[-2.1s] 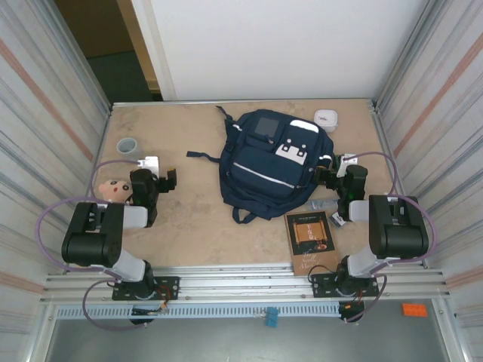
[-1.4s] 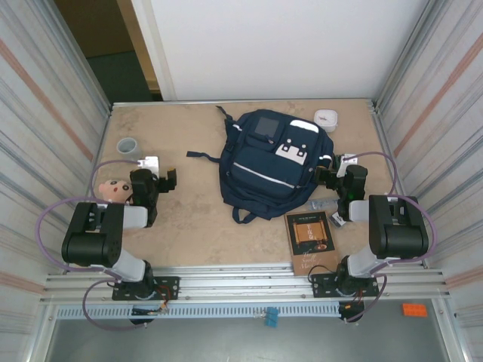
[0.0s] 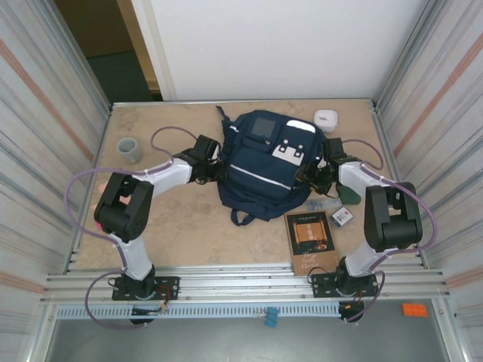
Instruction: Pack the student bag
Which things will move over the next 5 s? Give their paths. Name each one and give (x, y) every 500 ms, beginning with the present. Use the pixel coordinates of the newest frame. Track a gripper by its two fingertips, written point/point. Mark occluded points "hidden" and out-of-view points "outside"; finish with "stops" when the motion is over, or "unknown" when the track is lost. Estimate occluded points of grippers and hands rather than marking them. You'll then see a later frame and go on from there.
navy blue backpack: (269, 164) (234, 186) (233, 188) (232, 190) (231, 192) (224, 189) (217, 186) (216, 186) (215, 186) (221, 184) (222, 180)
robot's left gripper: (224, 174)/(225, 174) (197, 211)/(200, 210) (209, 191)/(222, 203) (240, 206)/(242, 226) (244, 205)/(246, 227) (243, 207)/(243, 208) (212, 177)/(213, 177) (210, 175)/(210, 175) (208, 172)/(208, 172) (218, 167)/(218, 167) (223, 165)/(223, 165)
robot's right gripper: (298, 177)/(308, 185) (268, 190)/(280, 195) (281, 178)/(297, 183) (292, 192)/(308, 191) (291, 194)/(308, 194) (285, 197)/(303, 196) (274, 193)/(290, 186) (265, 199)/(274, 190) (267, 194)/(268, 193) (259, 204)/(259, 204) (248, 213)/(249, 211)

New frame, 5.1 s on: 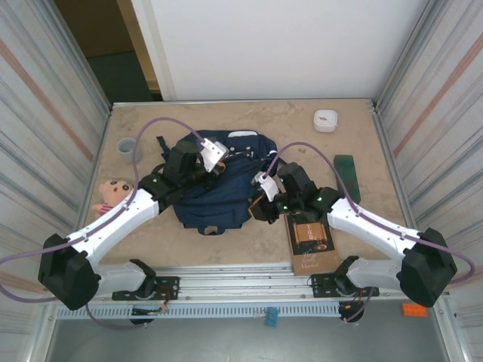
robot's left gripper: (223, 163)/(223, 164) (222, 161)/(222, 161) (232, 164)/(232, 164) (230, 166)/(230, 167) (229, 166)/(229, 166) (215, 158)/(224, 164) (222, 210)/(232, 213) (223, 204)/(228, 205) (218, 201)/(219, 201) (212, 208)/(212, 208) (210, 206)/(210, 206)
robot's right gripper: (248, 210)/(250, 208) (248, 205)/(248, 205) (237, 199)/(249, 196) (254, 183)/(265, 192) (247, 180)/(247, 180) (241, 183)/(241, 183) (235, 179)/(235, 179) (233, 178)/(233, 178) (231, 178)/(231, 178) (240, 171)/(240, 171) (247, 158)/(247, 158)

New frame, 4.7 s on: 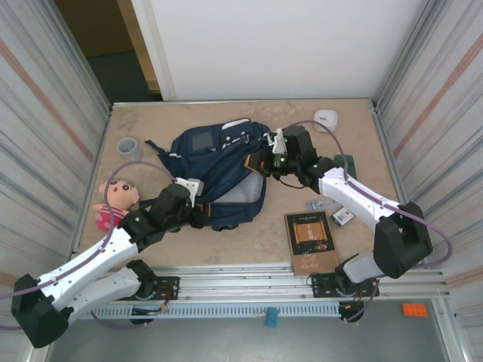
navy blue backpack: (217, 173) (217, 172) (215, 173) (222, 174) (232, 173) (238, 174) (242, 177) (243, 177) (235, 184) (227, 188) (222, 187)
robot's left gripper: (209, 208)/(209, 208) (211, 204)/(211, 204) (216, 204)/(216, 204) (199, 204)/(199, 204) (194, 194)/(194, 194) (195, 182)/(195, 182) (187, 168)/(203, 176) (218, 166)/(233, 189) (216, 170)/(216, 170) (203, 167)/(204, 168) (182, 172)/(189, 181)
robot's right gripper: (245, 162)/(245, 162) (245, 157)/(246, 158) (229, 170)/(232, 172) (252, 157)/(253, 157) (250, 139)/(251, 139) (253, 135)/(253, 136) (252, 139)/(253, 139) (249, 143)/(250, 143) (259, 139)/(266, 147) (291, 185)/(303, 193) (300, 201)/(313, 211)

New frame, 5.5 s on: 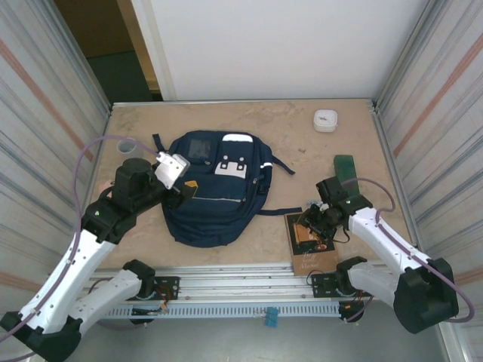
orange and black book: (312, 243) (302, 226) (296, 216) (296, 216) (295, 217) (291, 218) (288, 218) stops
robot's left gripper: (180, 169)/(196, 183) (188, 177)/(203, 187) (205, 191)/(222, 198) (237, 207)/(253, 209) (261, 219)/(275, 219) (271, 223)/(283, 221) (266, 224)/(278, 222) stops
robot's right gripper: (301, 224)/(309, 231) (293, 214)/(297, 218) (278, 189)/(284, 195) (299, 185)/(308, 193) (303, 200)/(314, 207) (302, 213)/(310, 219) (302, 210)/(313, 217) (299, 220)/(308, 225) (298, 225)/(305, 229) stops

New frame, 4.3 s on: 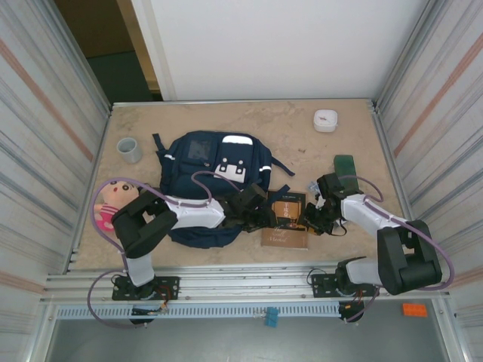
navy blue backpack: (214, 188) (214, 188) (214, 188) (214, 188) (214, 188) (218, 176) (220, 175) stops
orange and black book: (285, 219) (285, 219) (287, 221) (293, 222) (288, 221) (280, 189) (279, 172) (281, 160) (283, 163) (278, 174) (268, 186)
robot's left gripper: (267, 227)/(277, 224) (268, 226)/(278, 223) (270, 226)/(280, 223) (287, 226)/(296, 223) (278, 226)/(281, 226) (268, 207)/(270, 208) (261, 184)/(262, 186) (265, 179)/(265, 181) (260, 176)/(260, 177) (248, 172)/(254, 182) (222, 175)/(228, 209)
robot's right gripper: (299, 225)/(305, 229) (300, 226)/(303, 228) (302, 227)/(305, 230) (299, 232)/(302, 235) (297, 229)/(301, 233) (299, 184)/(312, 190) (298, 181)/(309, 178) (288, 183)/(295, 180) (288, 194)/(289, 186) (286, 186)/(287, 184) (277, 213)/(278, 209)

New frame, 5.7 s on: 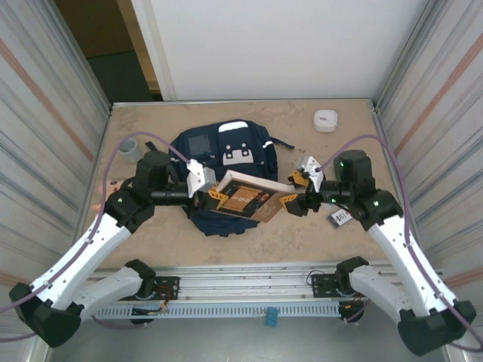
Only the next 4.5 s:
navy blue backpack: (223, 177) (222, 177) (222, 177) (222, 177) (226, 175) (226, 174) (226, 174) (227, 175) (230, 178) (232, 179)
orange and black book: (252, 196) (261, 174) (282, 167) (291, 170) (309, 186) (279, 205) (248, 185) (234, 176) hidden hidden
robot's left gripper: (227, 195)/(228, 198) (231, 175)/(232, 182) (219, 178)/(228, 200) (227, 185)/(232, 207) (233, 174)/(233, 175) (232, 156)/(233, 156) (234, 152)/(234, 153) (234, 150)/(234, 151) (234, 163)/(235, 164) (198, 165)/(212, 169)
robot's right gripper: (279, 198)/(287, 178) (280, 184)/(281, 183) (297, 175)/(298, 176) (302, 179)/(303, 180) (316, 193)/(318, 195) (286, 212)/(287, 214) (255, 189)/(256, 191) (234, 166)/(241, 175) (259, 181)/(271, 192) (239, 217)/(253, 199)

